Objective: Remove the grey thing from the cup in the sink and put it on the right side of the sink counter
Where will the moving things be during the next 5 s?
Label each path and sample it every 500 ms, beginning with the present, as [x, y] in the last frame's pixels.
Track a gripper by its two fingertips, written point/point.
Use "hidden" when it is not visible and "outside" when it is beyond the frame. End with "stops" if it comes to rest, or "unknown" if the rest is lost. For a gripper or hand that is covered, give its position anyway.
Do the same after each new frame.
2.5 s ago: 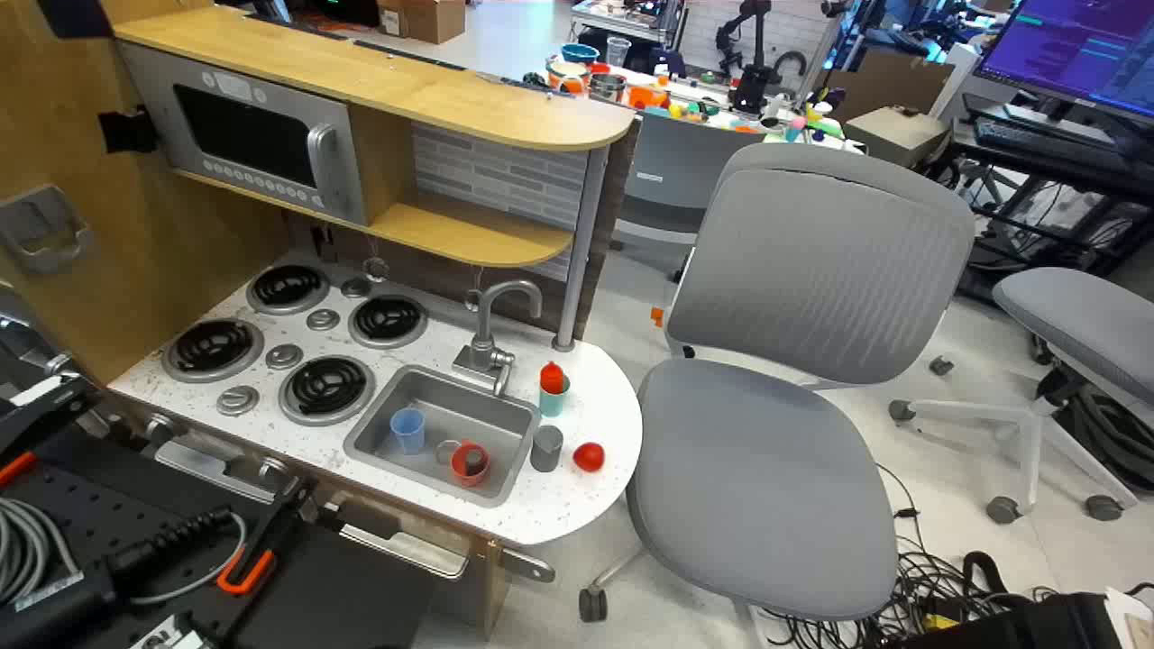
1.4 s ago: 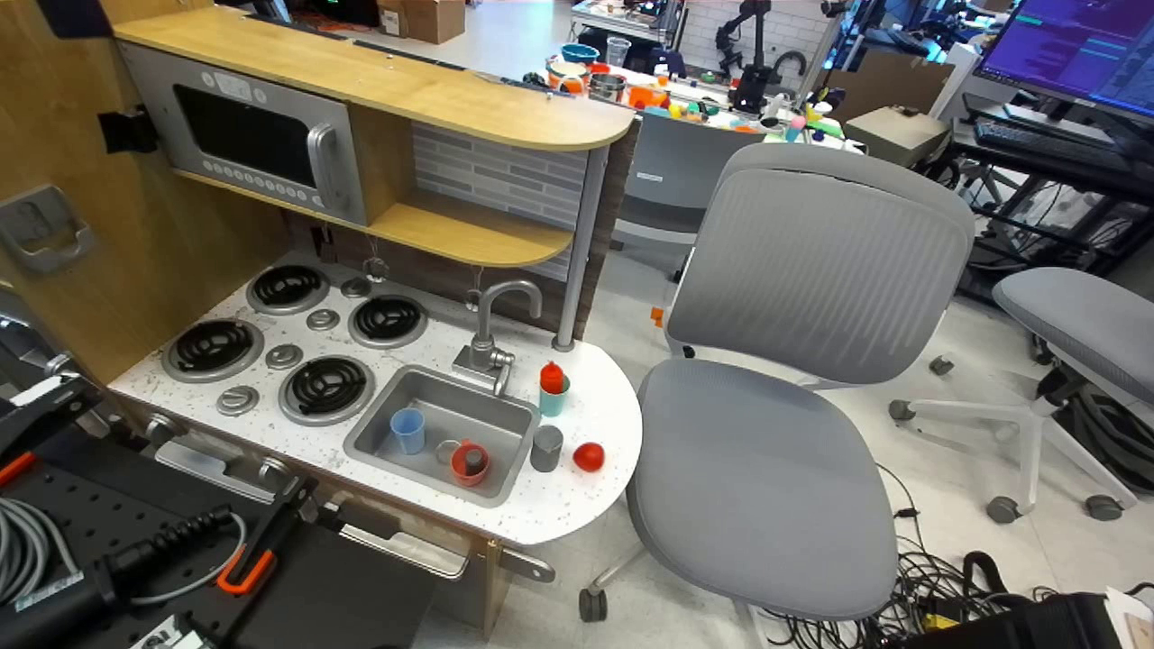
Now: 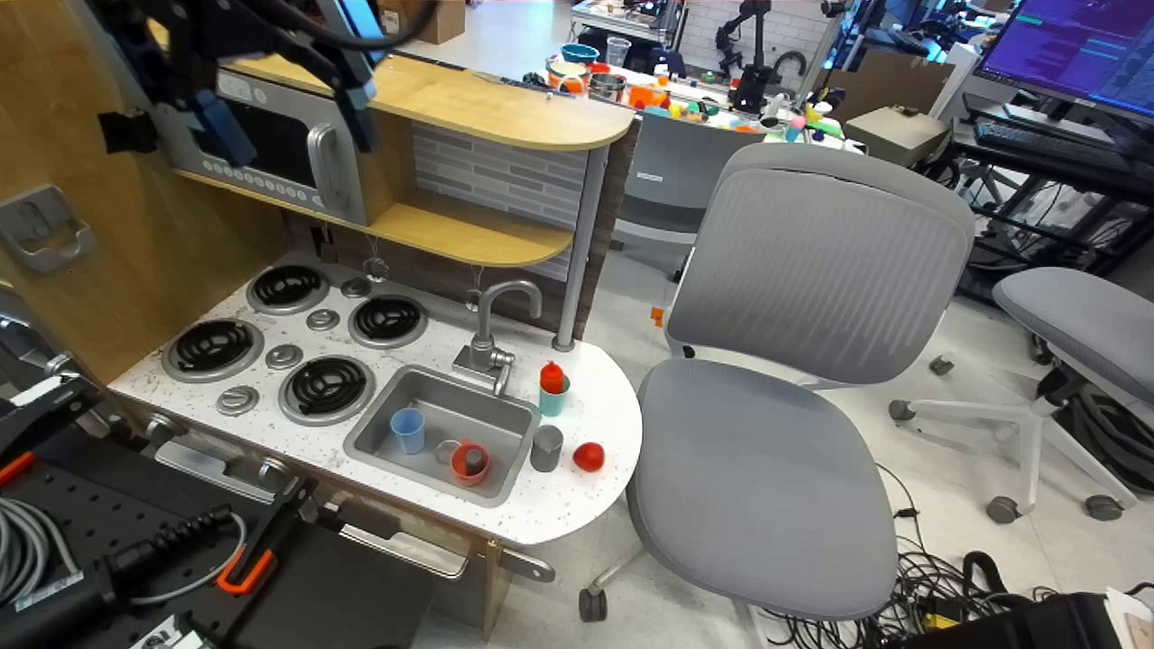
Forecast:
gripper: [375, 147]/[259, 163] [457, 272]/[365, 285] [483, 324]/[403, 334] [500, 369]/[427, 377] [502, 403]/[433, 406] [499, 435]/[434, 434] [504, 452]/[443, 447] [505, 459]/[447, 453] [503, 461]/[446, 455] stops

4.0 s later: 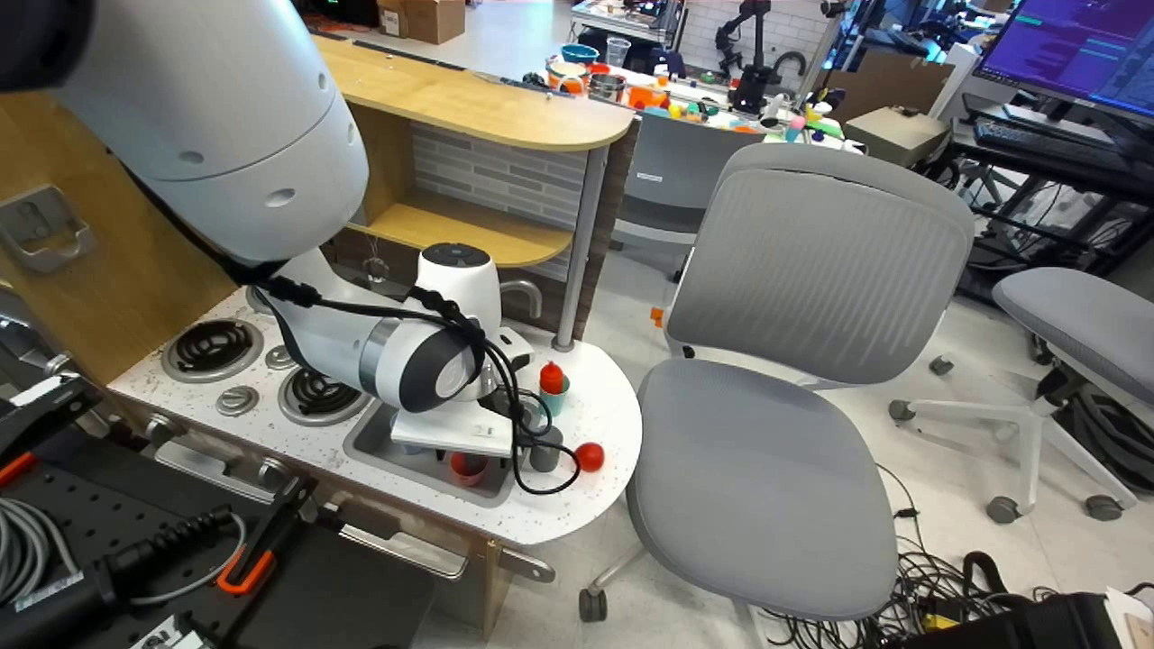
small grey cylinder: [472, 463] [472, 463] [472, 463] [471, 463] [466, 457] [462, 446] [474, 442] [536, 475] [558, 488] [560, 496] [549, 493]
gripper: [503, 461]/[446, 455] [497, 461]/[440, 455] [495, 461]/[448, 456] [481, 465]/[463, 463] [477, 457]/[458, 455] [469, 446]/[449, 444] [493, 450]/[472, 446] [551, 479]/[529, 472] [570, 492]/[548, 482] [567, 499]/[547, 489] [559, 495]/[539, 485]

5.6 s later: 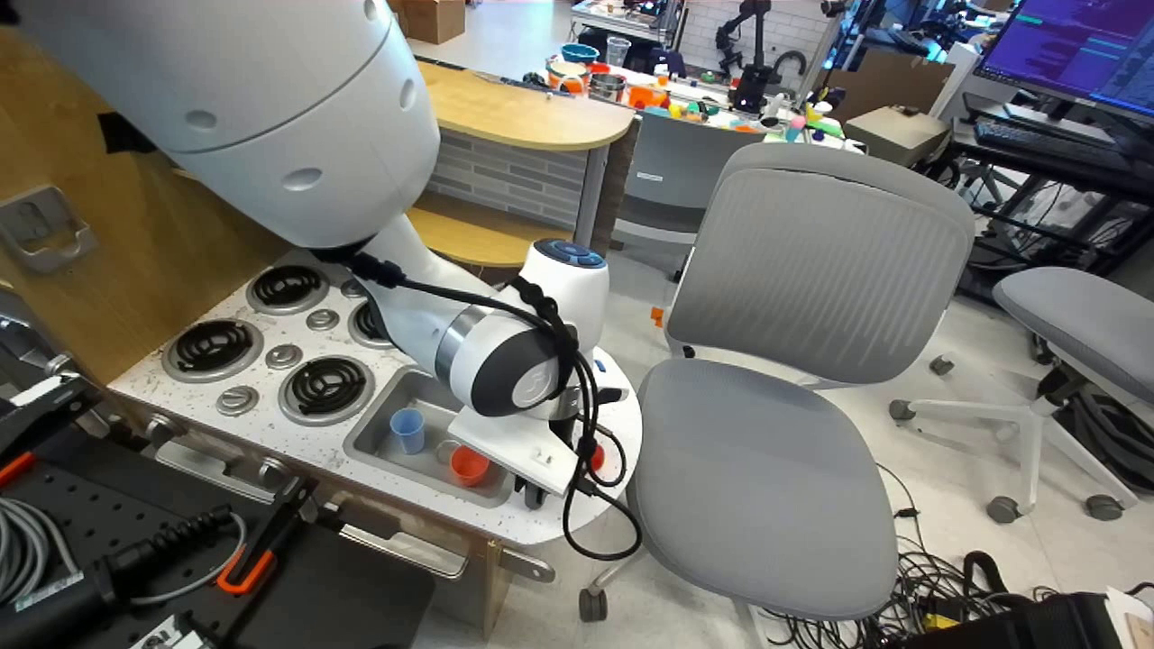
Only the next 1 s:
gripper: [542, 497]/[523, 487] [552, 496]/[515, 476] [559, 474]/[499, 447]

